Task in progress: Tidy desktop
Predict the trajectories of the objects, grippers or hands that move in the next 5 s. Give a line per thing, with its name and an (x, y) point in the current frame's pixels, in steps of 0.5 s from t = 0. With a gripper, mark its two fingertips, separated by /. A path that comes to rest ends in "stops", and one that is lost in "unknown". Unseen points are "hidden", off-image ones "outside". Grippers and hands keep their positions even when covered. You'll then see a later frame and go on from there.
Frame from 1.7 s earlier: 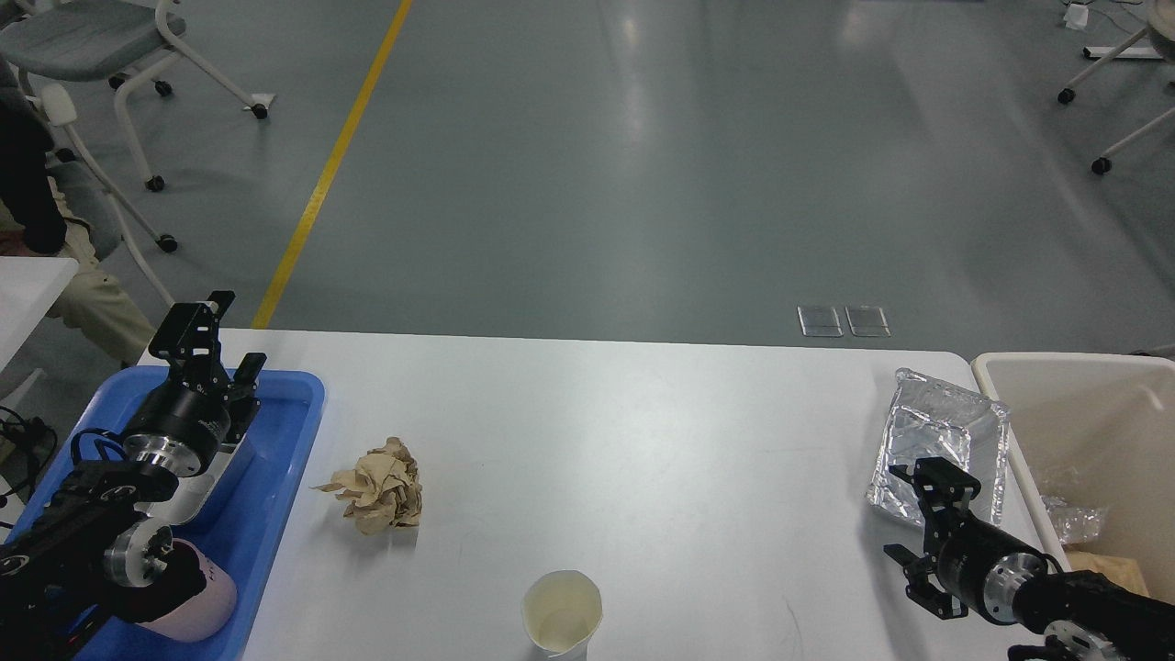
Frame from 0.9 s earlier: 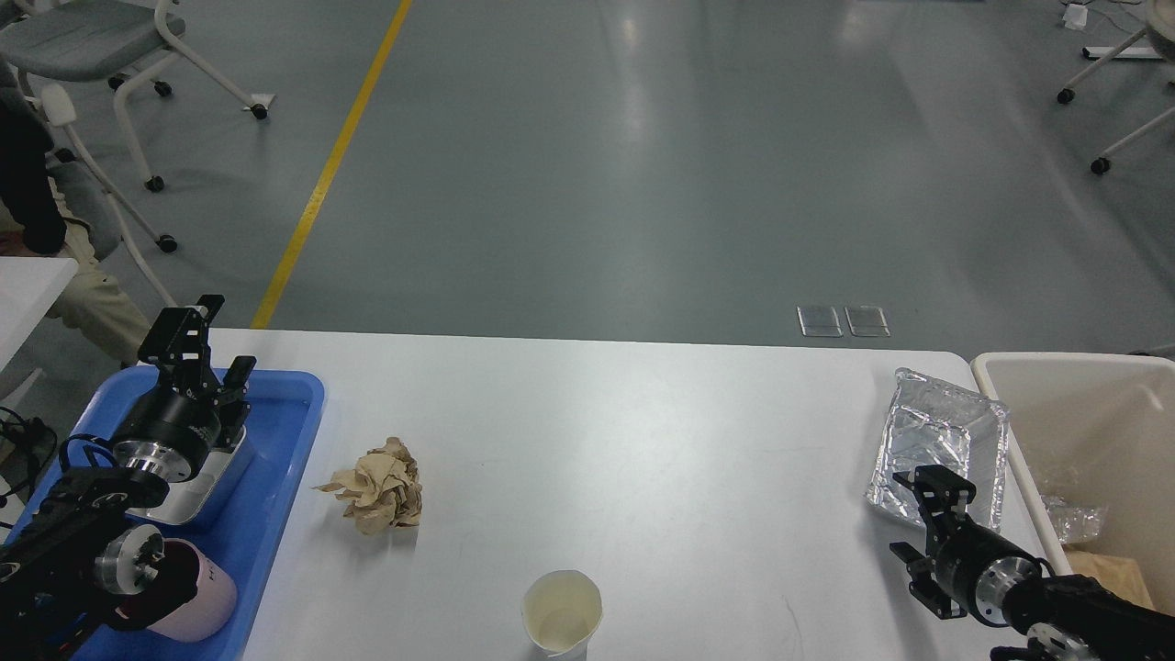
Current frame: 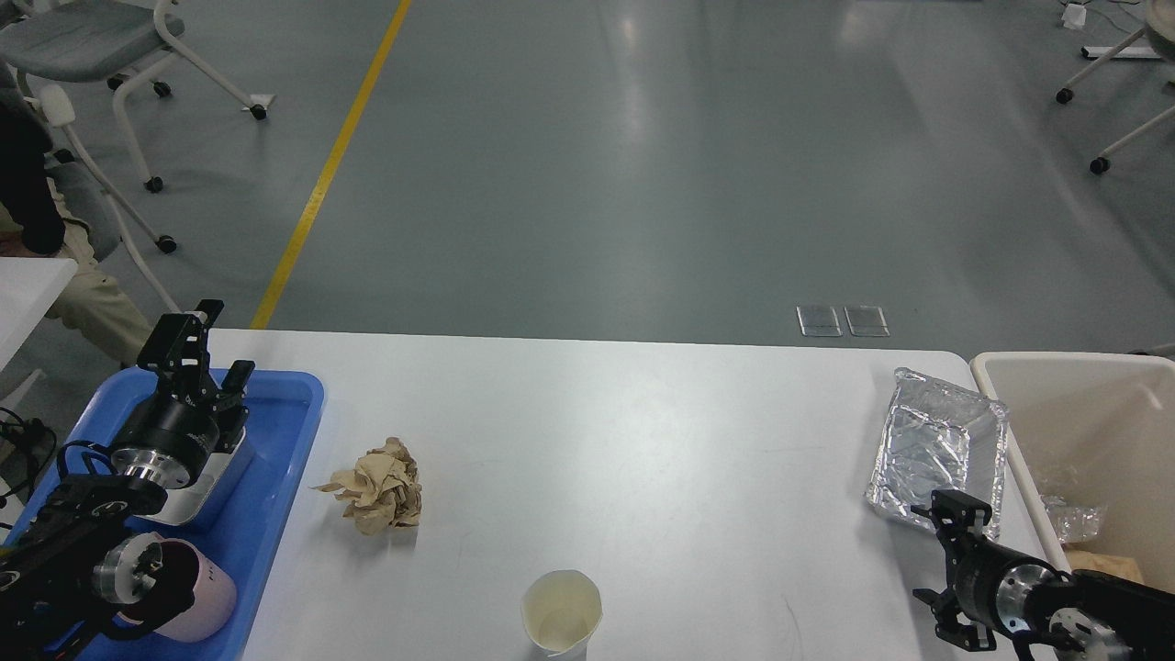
aluminum foil tray: (938, 452) (938, 452) (938, 452) (938, 452) (937, 447) (933, 447) (917, 475) (919, 482) (928, 434) (889, 418) (849, 447)
robot's right gripper: (915, 500)/(915, 575) (926, 494)/(927, 569) (932, 522)/(931, 549) (934, 517)/(933, 543) (921, 528)/(921, 528) (972, 507)/(972, 507) (959, 549)/(959, 549) (977, 524)/(977, 524) (994, 467)/(994, 467) (959, 422)/(959, 422) (895, 458)/(895, 458)

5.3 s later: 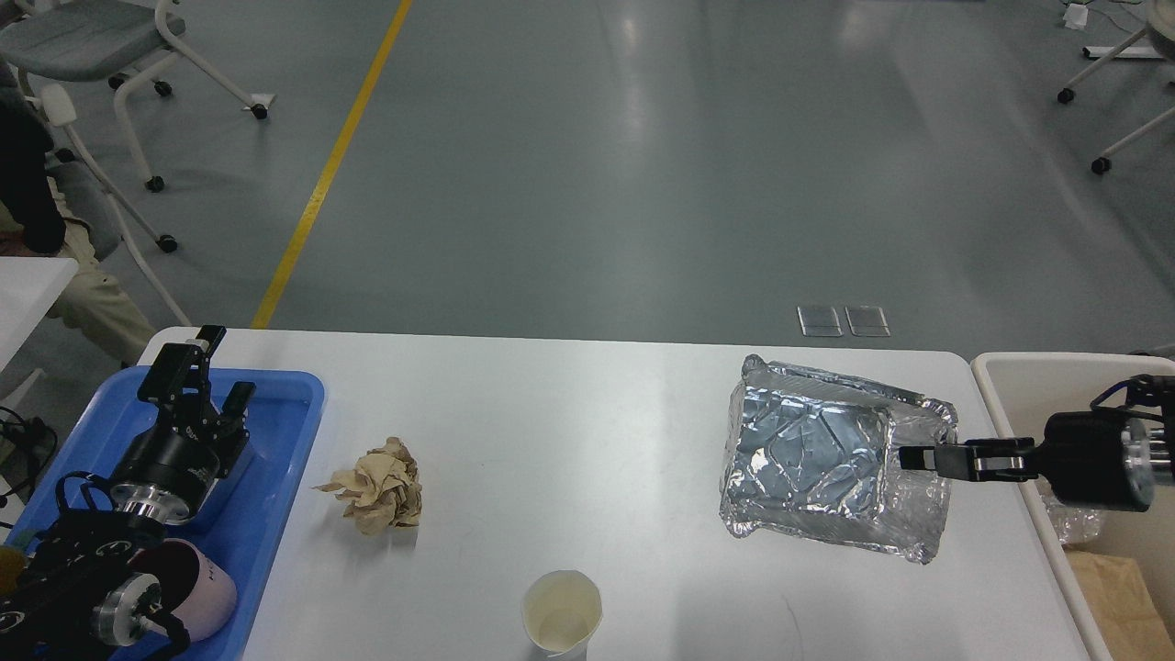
aluminum foil tray: (837, 459) (848, 472) (827, 466) (813, 436) (824, 471) (846, 491) (835, 484) (808, 488) (801, 484) (788, 482) (775, 476)
robot's left gripper: (219, 326)/(246, 378) (221, 328)/(249, 380) (216, 338)/(243, 390) (212, 339)/(240, 391) (212, 339)/(240, 391) (212, 340)/(240, 391) (212, 340)/(240, 392) (212, 337)/(241, 388) (205, 324)/(230, 375) (119, 276)/(119, 337) (105, 345)/(47, 366)
robot's right gripper: (889, 454)/(889, 454) (902, 473)/(902, 473) (877, 474)/(877, 474) (858, 446)/(858, 446) (868, 482)/(868, 482) (912, 497)/(912, 497) (897, 486)/(897, 486) (871, 476)/(871, 476) (864, 470)/(864, 470) (853, 470)/(853, 470) (835, 461)/(835, 461)

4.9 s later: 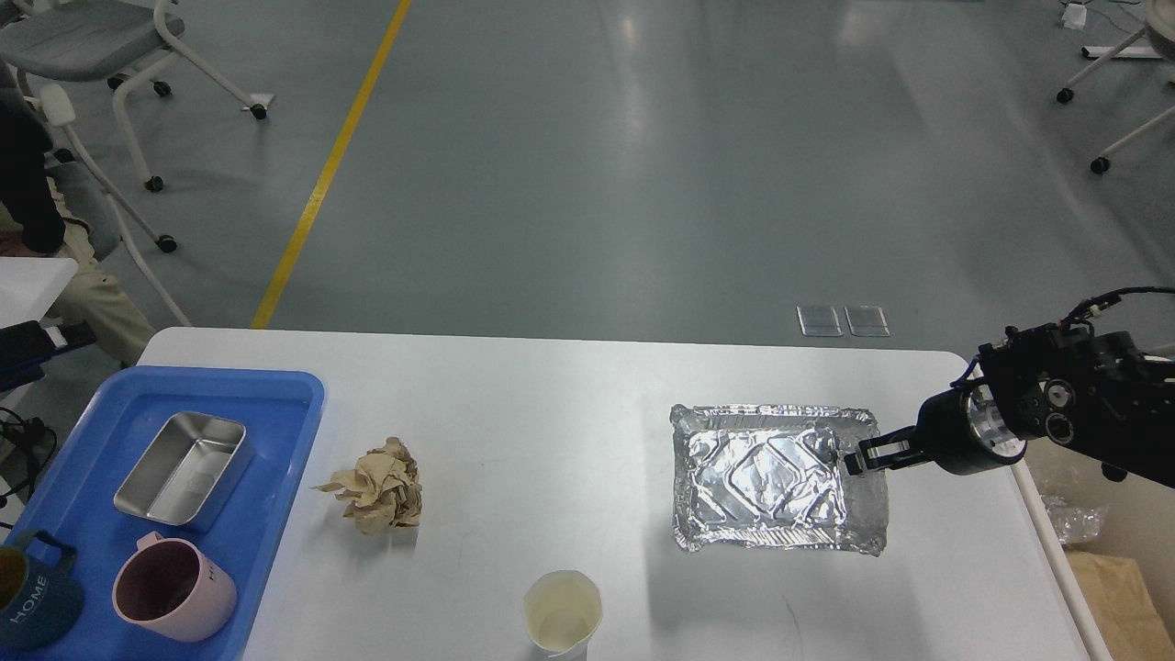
aluminum foil tray: (777, 477) (769, 470) (753, 465) (753, 472) (753, 472) (753, 470) (754, 469) (753, 471) (754, 470) (741, 466) (730, 459)
white paper cup: (562, 619) (562, 619) (562, 619) (562, 619) (562, 619) (562, 619) (556, 632) (509, 624) (457, 524) (518, 444) (595, 408)
robot's left gripper: (94, 330)/(41, 361) (140, 368)/(81, 372) (288, 475)/(243, 431) (451, 526)/(422, 474) (533, 569)/(507, 520) (592, 596)/(572, 558) (571, 611)/(570, 610) (523, 596)/(523, 596) (443, 513)/(442, 511) (506, 374)/(505, 373) (583, 380)/(581, 379)
robot's right gripper: (838, 464)/(838, 464) (833, 454)/(833, 454) (817, 450)/(817, 450) (818, 455)/(818, 455) (818, 456)/(818, 456) (816, 455)/(816, 455) (818, 452)/(818, 452) (816, 454)/(816, 454) (818, 453)/(818, 453) (810, 451)/(810, 451) (792, 441)/(792, 441)

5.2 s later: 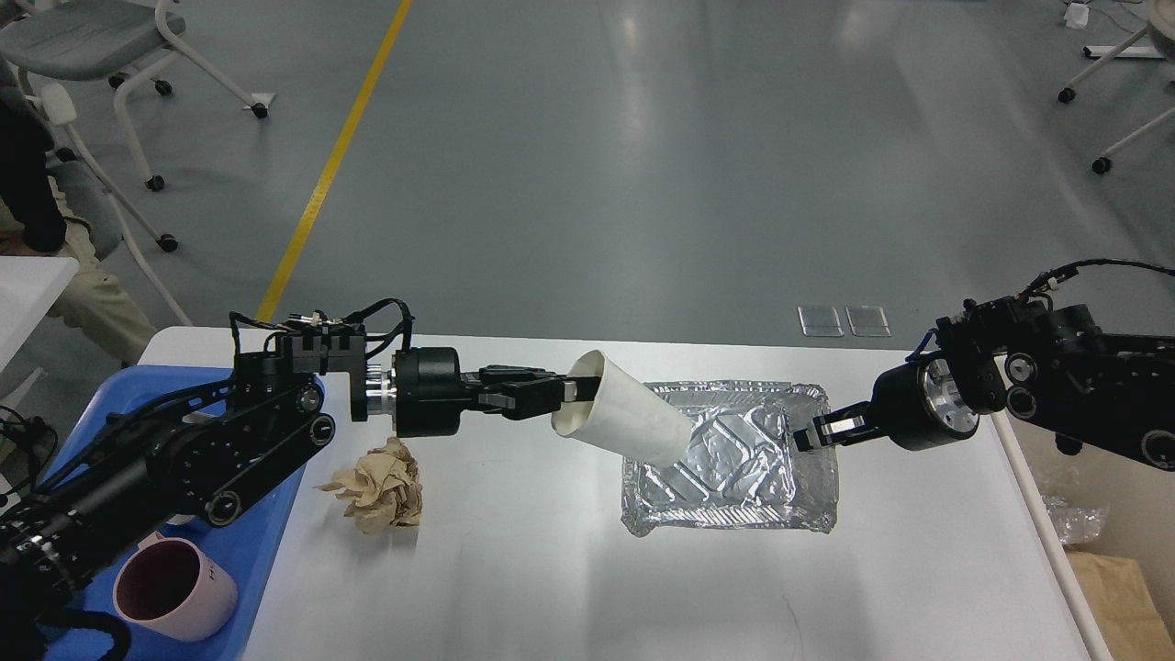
aluminum foil tray: (729, 457) (725, 459) (720, 461) (731, 463) (740, 475) (740, 477) stops
white paper cup: (621, 411) (648, 408) (641, 435) (659, 477) (662, 524) (661, 526) stops
robot's left gripper: (614, 382)/(612, 381) (635, 380)/(631, 379) (633, 397)/(620, 391) (634, 400)/(609, 389) (630, 381)/(592, 368) (552, 322)/(516, 328) (366, 324)/(323, 348) (158, 375)/(112, 420) (50, 419)/outside (218, 357)/(177, 401) (191, 325)/(173, 389)
robot's right gripper: (790, 440)/(790, 440) (787, 441)/(787, 441) (789, 439)/(789, 439) (801, 440)/(801, 440) (807, 449)/(807, 449) (807, 452)/(807, 452) stops

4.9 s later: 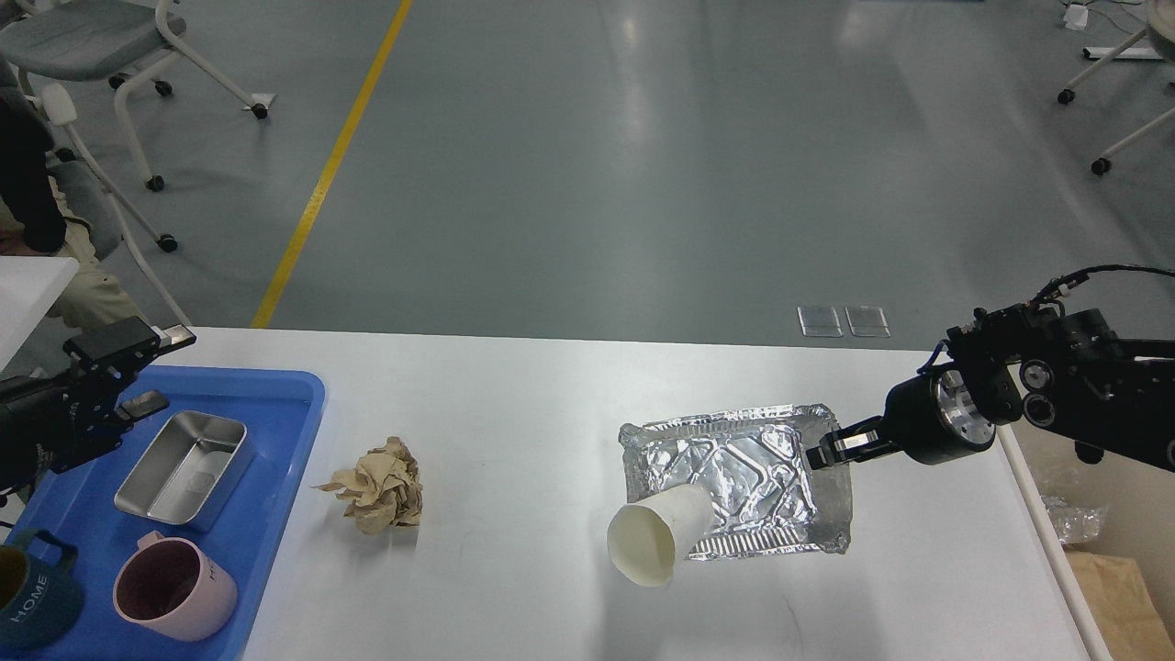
crumpled brown paper: (378, 487) (378, 487) (378, 487) (380, 487) (391, 487) (402, 487) (414, 491) (412, 487) (399, 443) (463, 393) (518, 345)
robot's left gripper: (191, 332)/(166, 392) (191, 344)/(177, 412) (253, 412)/(197, 432) (357, 448)/(302, 448) (394, 467)/(345, 460) (397, 482)/(369, 474) (391, 496)/(390, 496) (392, 496)/(392, 495) (395, 442)/(394, 441) (473, 383)/(472, 383) (521, 329)/(520, 329)

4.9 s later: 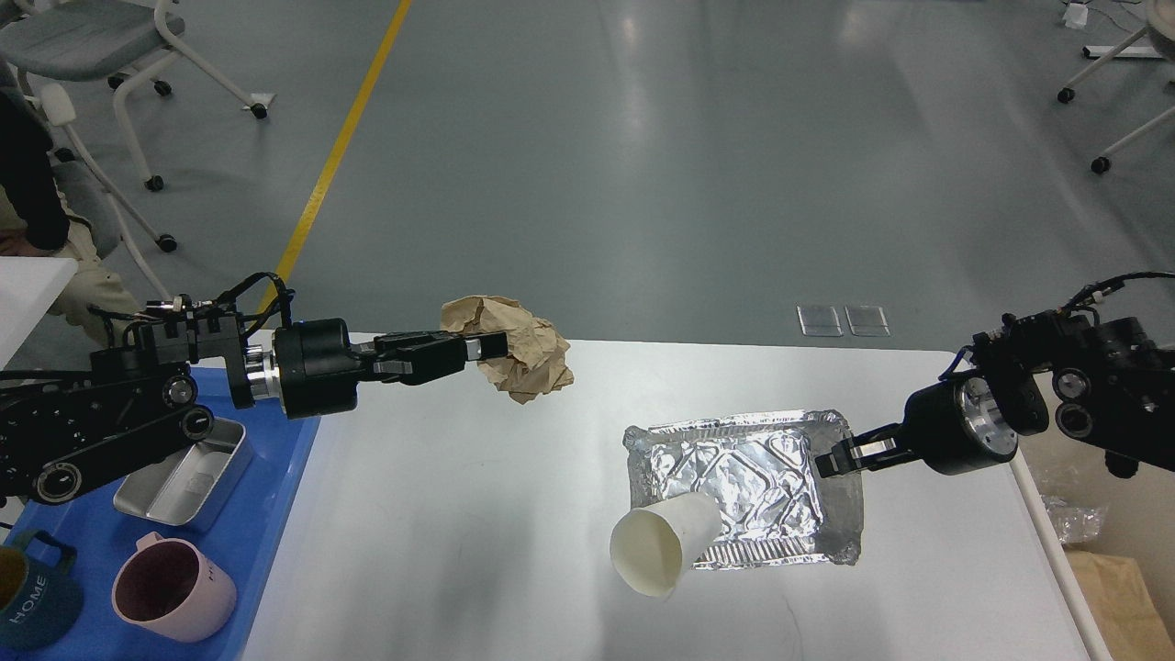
aluminum foil tray: (744, 492) (714, 488) (684, 484) (661, 492) (654, 490) (654, 487) (660, 482) (661, 475) stops
white paper cup: (663, 542) (633, 538) (604, 534) (580, 543) (575, 542) (575, 538) (581, 533) (581, 525) (591, 529) stops
crumpled brown paper: (510, 345) (556, 344) (602, 342) (666, 325) (723, 344) (700, 386) (731, 390) (692, 405) (677, 465) (673, 477) (676, 479)
robot's left gripper: (514, 334)/(513, 334) (591, 353)/(589, 352) (635, 366)/(633, 364) (659, 295)/(656, 294) (718, 316)/(716, 315) (735, 385)/(733, 383) (768, 404)/(765, 401) (702, 402)/(694, 397) (654, 432)/(644, 427) (638, 400)/(600, 392) (505, 313)/(466, 323)
robot's right gripper: (811, 466)/(811, 466) (799, 464)/(799, 464) (753, 456)/(753, 456) (730, 468)/(730, 468) (724, 467)/(724, 467) (724, 462)/(724, 462) (730, 459)/(730, 459) stops

